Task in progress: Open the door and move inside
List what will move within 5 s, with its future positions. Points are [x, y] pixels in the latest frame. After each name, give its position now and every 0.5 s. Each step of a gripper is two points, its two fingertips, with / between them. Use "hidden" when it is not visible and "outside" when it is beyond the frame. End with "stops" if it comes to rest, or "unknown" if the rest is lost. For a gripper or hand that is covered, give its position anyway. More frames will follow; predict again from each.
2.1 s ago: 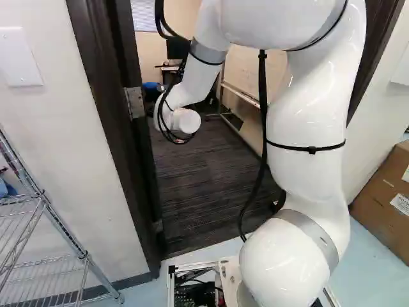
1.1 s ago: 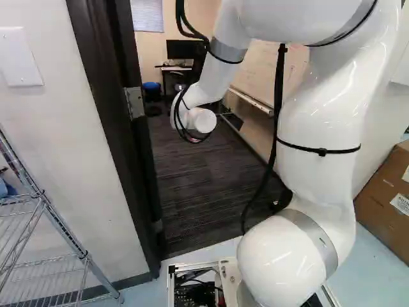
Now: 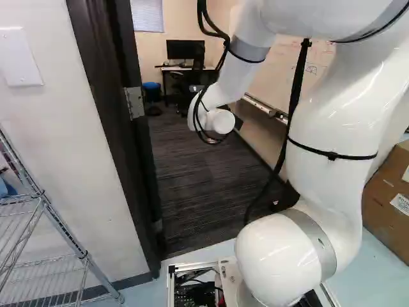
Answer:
robot's right gripper: [186, 113]/[209, 112] [192, 113]/[215, 112] [198, 114]/[221, 112] [205, 115]/[228, 113] [209, 116]/[233, 114] [210, 118]/[234, 115] [210, 119]/[234, 116] [210, 123]/[235, 120] [210, 131]/[237, 129] [211, 137]/[239, 136] [212, 139]/[239, 138]

